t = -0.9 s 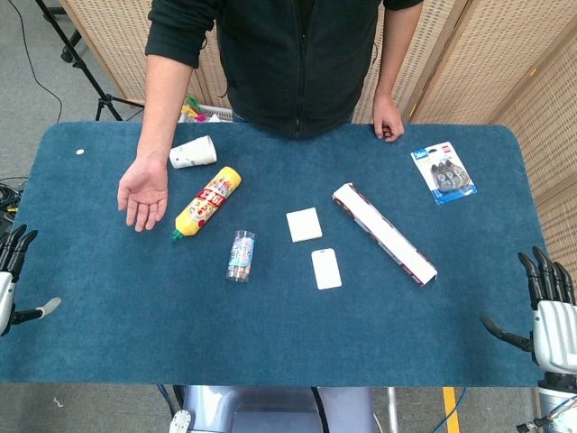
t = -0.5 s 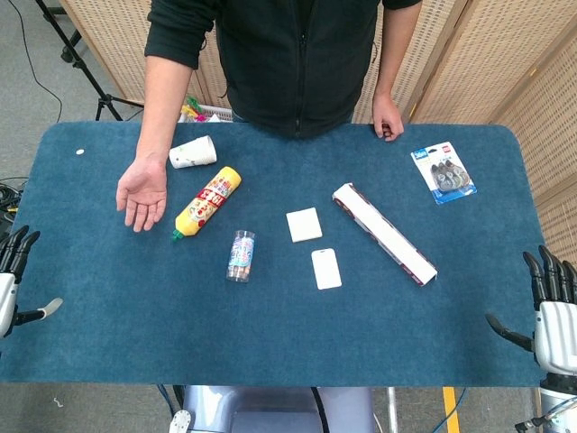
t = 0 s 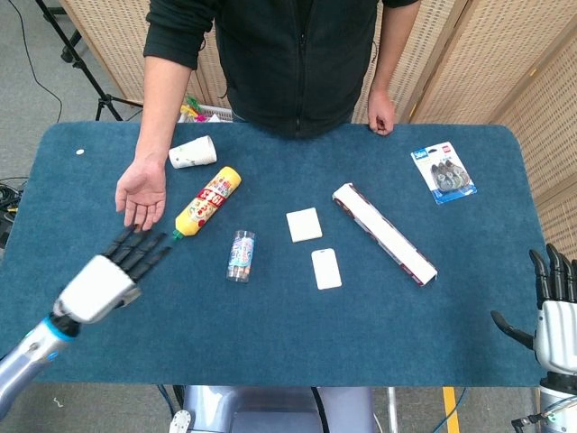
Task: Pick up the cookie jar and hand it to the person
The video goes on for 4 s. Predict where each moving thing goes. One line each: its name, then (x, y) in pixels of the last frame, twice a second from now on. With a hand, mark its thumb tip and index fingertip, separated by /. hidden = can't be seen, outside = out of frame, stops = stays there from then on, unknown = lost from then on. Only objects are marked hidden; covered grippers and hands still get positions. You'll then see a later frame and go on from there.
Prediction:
clear cookie jar with blue label: (241, 256) (241, 256) (241, 256) (243, 251) (226, 242) (156, 210) (123, 196) (129, 200) (130, 203)
left robot hand: (139, 291)/(170, 248) (207, 273)/(240, 255) (239, 270)/(269, 255) (238, 267)/(264, 260) (214, 263)/(240, 244) (150, 235)/(164, 196) (129, 215)/(128, 180) (137, 217)/(134, 184) (135, 218)/(123, 153)
right robot hand: (492, 312)/(530, 251) (495, 309)/(536, 248) (500, 307)/(543, 245) (498, 308)/(541, 246) (491, 311)/(530, 249) (484, 314)/(519, 251) stops

